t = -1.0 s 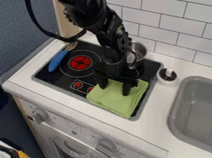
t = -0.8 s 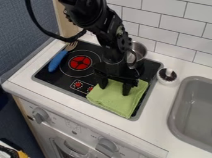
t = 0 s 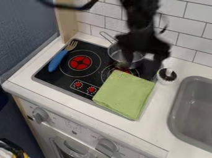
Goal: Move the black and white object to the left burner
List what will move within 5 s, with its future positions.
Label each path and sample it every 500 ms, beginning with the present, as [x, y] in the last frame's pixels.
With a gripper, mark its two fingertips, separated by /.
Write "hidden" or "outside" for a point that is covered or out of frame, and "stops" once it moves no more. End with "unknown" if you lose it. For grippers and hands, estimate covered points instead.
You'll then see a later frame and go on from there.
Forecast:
black and white toy mushroom: [167, 76] [167, 76] [168, 77] [169, 79] [170, 79] [158, 69] [138, 53] [118, 42] [98, 50] [89, 56] [89, 57]
black robot gripper: [128, 65]/[155, 71] [162, 61]/[187, 69] [162, 69]/[185, 79] [161, 68]/[185, 78] [162, 75]/[179, 81] [153, 69]/[164, 71] [133, 53]/[143, 54] [113, 42]/[122, 42] [93, 50]/[101, 51] [84, 56]/[93, 57] [82, 41]/[102, 44]

